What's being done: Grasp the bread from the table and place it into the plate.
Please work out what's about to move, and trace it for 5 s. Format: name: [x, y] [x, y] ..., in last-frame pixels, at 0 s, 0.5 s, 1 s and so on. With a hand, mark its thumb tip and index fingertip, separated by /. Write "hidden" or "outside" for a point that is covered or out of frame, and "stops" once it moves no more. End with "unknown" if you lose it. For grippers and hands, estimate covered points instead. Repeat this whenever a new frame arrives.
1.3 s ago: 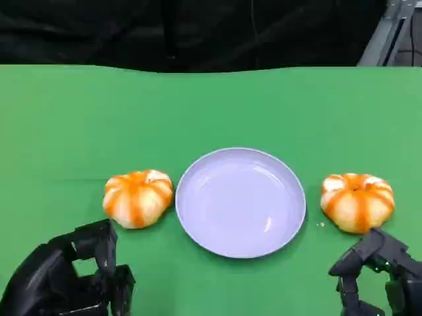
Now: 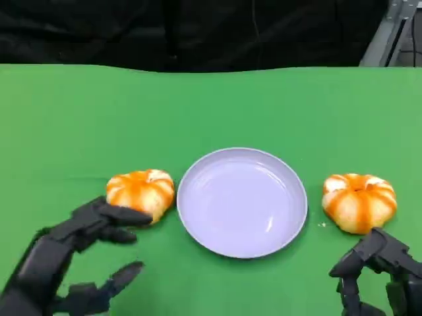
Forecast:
orange-striped round bread: [140, 199] [139, 199] [138, 199] [141, 198] [142, 196] [142, 194] [148, 187] [169, 162] [195, 153] [238, 184] [244, 206]
left robot hand: [143, 264]/[152, 219] [146, 250]/[158, 191] [148, 238]/[162, 172] [143, 235]/[156, 182] [142, 226]/[157, 179] [147, 220]/[158, 179] [155, 210]/[159, 176] [176, 187]/[178, 148] [200, 180]/[205, 136] [237, 211]/[250, 169] [239, 229]/[256, 191]

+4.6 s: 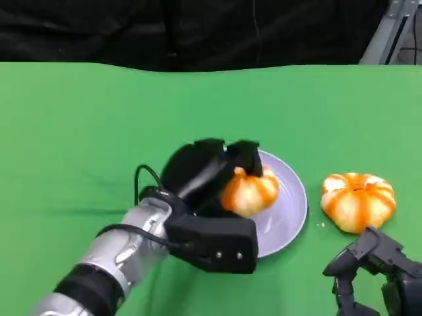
orange-striped round bread: [248, 191] [243, 209] [242, 212] [240, 215] stops
left robot hand: [245, 218]/[260, 176] [237, 232]/[255, 195] [240, 223]/[255, 178] [243, 213]/[255, 161] [237, 211]/[243, 158] [198, 234]/[187, 213] [159, 257]/[130, 267] [134, 271]/[96, 299] [129, 270]/[94, 296] stops

